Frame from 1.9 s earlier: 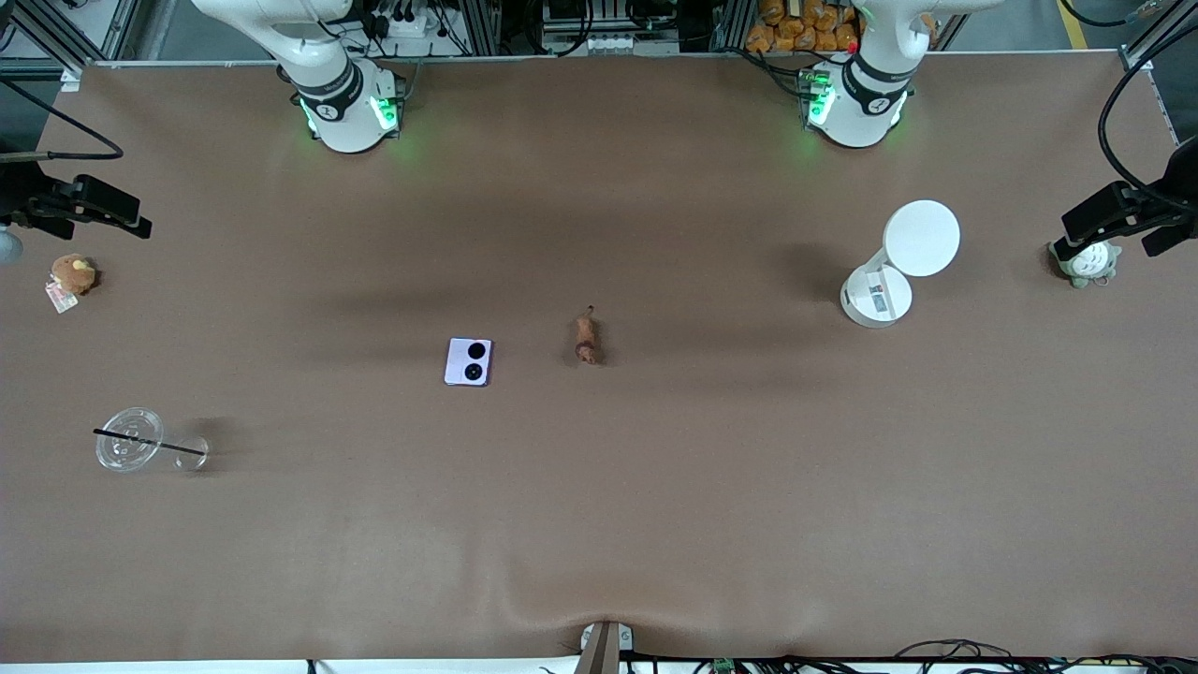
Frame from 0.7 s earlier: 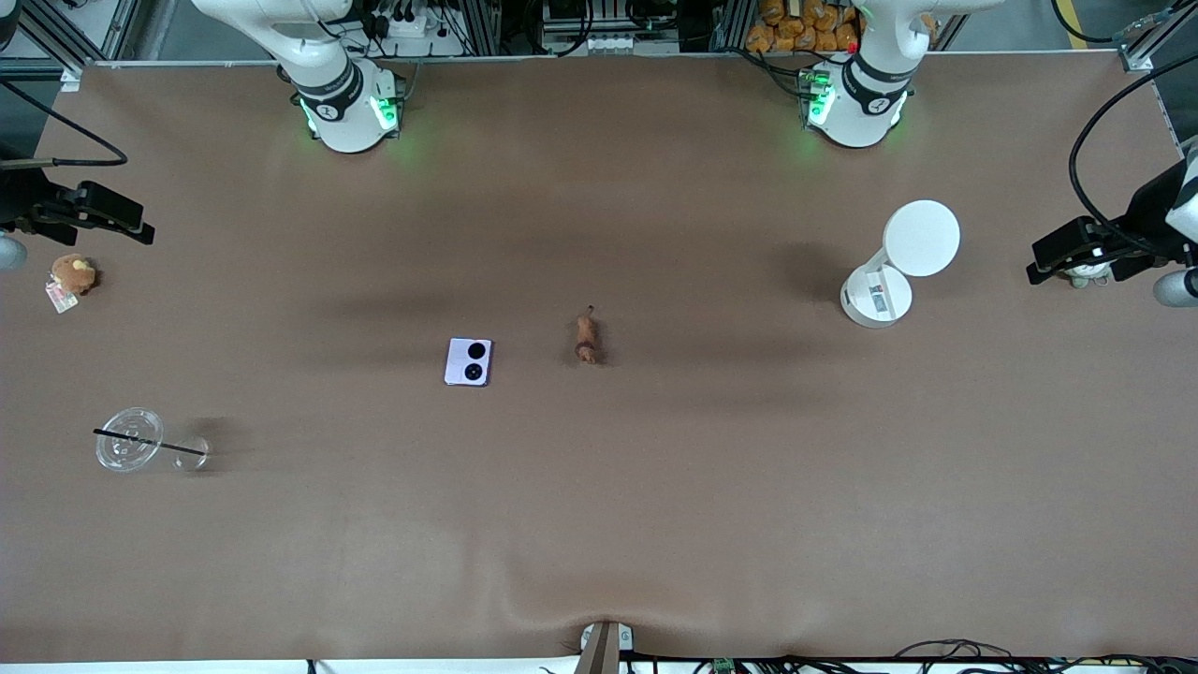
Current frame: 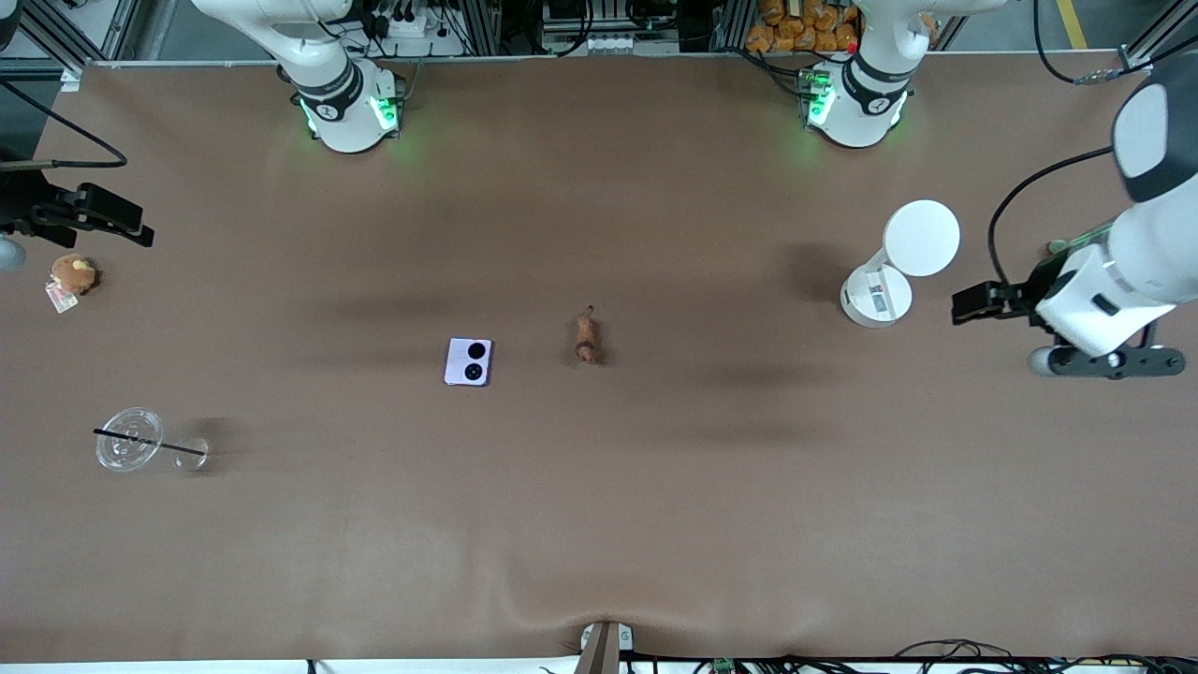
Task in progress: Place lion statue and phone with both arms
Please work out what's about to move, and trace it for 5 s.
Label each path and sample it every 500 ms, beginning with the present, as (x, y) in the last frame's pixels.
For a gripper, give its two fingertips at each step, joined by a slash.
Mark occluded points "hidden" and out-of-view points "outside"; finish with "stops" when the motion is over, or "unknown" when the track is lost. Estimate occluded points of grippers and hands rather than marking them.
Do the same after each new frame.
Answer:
robot's left gripper: (957, 321)/(1028, 321) (899, 325)/(970, 332) (788, 344)/(856, 355) (687, 355)/(750, 364) (594, 350)/(652, 350) (564, 360)/(617, 359) (563, 354)/(614, 354) (561, 345)/(610, 344) (571, 341)/(611, 341) (592, 342)/(610, 342) (631, 322)/(649, 321)
robot's right gripper: (79, 241)/(150, 240) (82, 243)/(153, 241) (83, 244)/(153, 242) (80, 247)/(150, 245) (84, 249)/(154, 247) (97, 261)/(165, 260) (115, 272)/(181, 271) (170, 295)/(232, 291) (244, 312)/(303, 305) (315, 348)/(371, 340) (383, 368)/(435, 360)

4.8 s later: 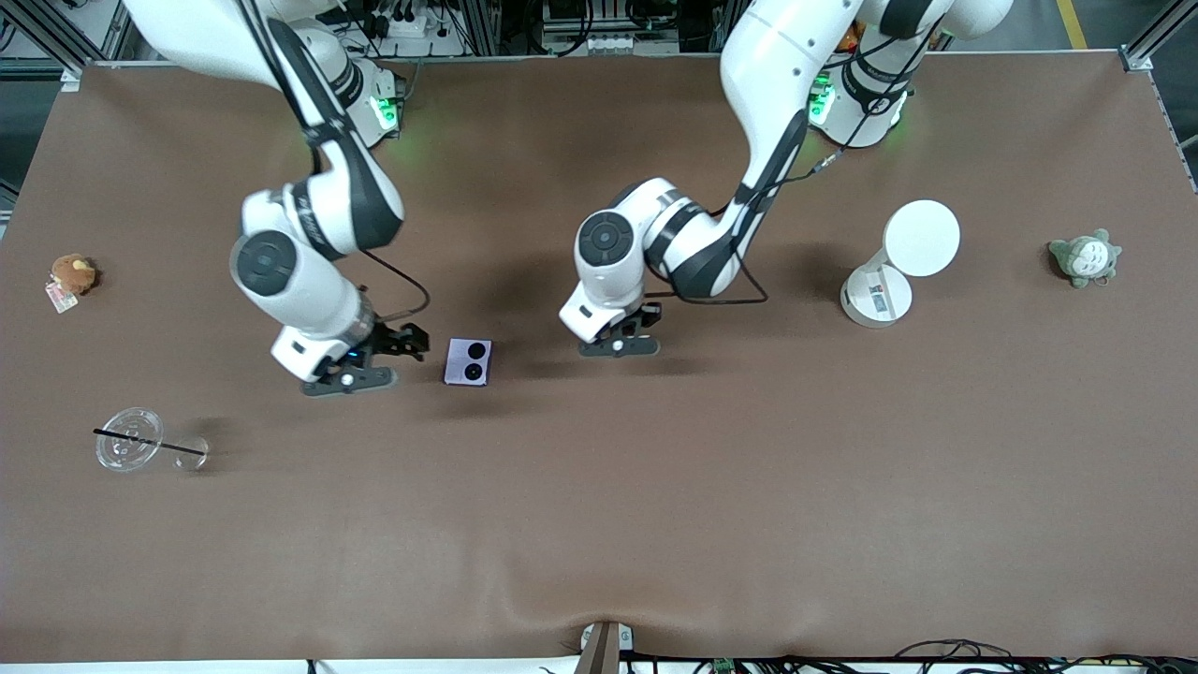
lavender folded phone: (468, 361) (468, 361) (468, 361) (468, 361) (468, 361) (468, 361) (439, 384) (396, 404) (340, 422) (283, 440) (247, 449)
robot's left gripper: (612, 331)/(630, 330) (682, 315)/(701, 315) (735, 305)/(753, 306) (798, 316)/(816, 318) (800, 313)/(818, 316) (793, 311)/(811, 314) (781, 311)/(826, 319) (770, 324)/(821, 334) (784, 338)/(840, 347) (838, 338)/(901, 342) (895, 352)/(963, 354)
robot's right gripper: (364, 363)/(416, 354) (414, 370)/(465, 365) (432, 368)/(480, 365) (439, 362)/(487, 363) (445, 360)/(492, 362) (446, 361)/(493, 363) (445, 369)/(485, 372) (320, 413)/(366, 417) (253, 431)/(298, 433) (248, 444)/(293, 446) (226, 452)/(270, 452)

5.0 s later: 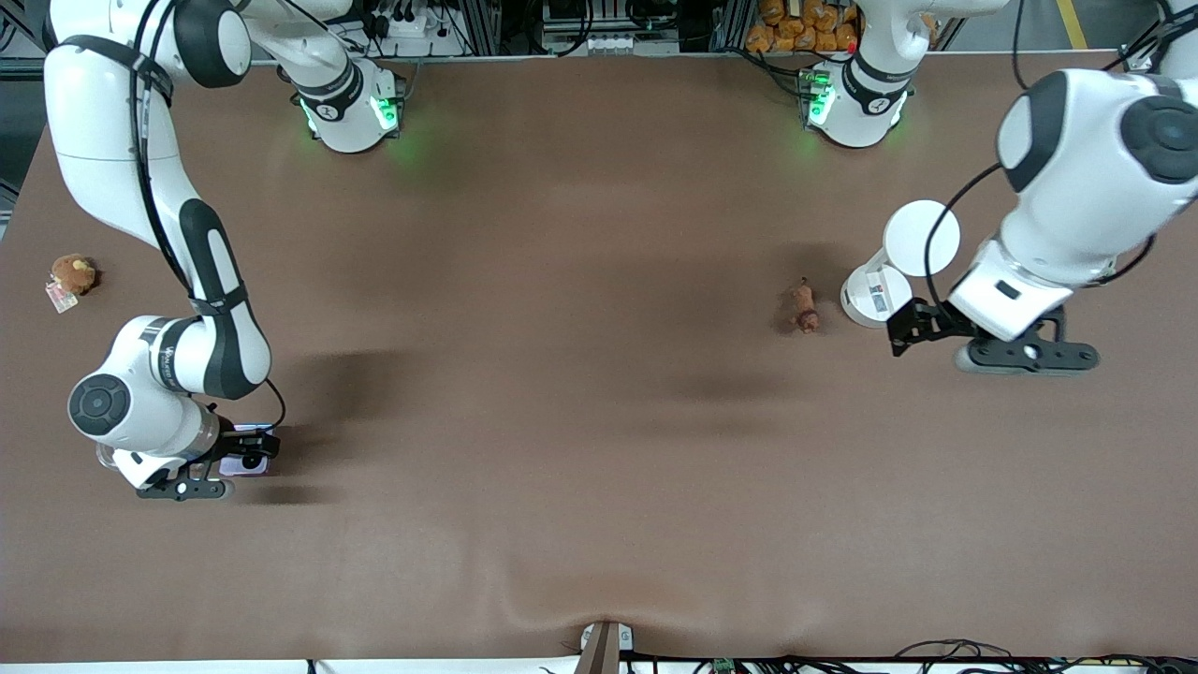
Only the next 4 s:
robot's left gripper: (899, 353)/(967, 355) (940, 359)/(1012, 357) (985, 313)/(1061, 310) (1022, 252)/(1101, 246) (1015, 236)/(1092, 233) (1040, 240)/(1123, 234) stops
robot's right gripper: (227, 452)/(271, 452) (233, 455)/(276, 455) (229, 457)/(279, 456) (225, 463)/(276, 462) (193, 440)/(248, 438) (184, 374)/(243, 369) (93, 318)/(162, 313) (63, 281)/(134, 277) (51, 221)/(122, 219)

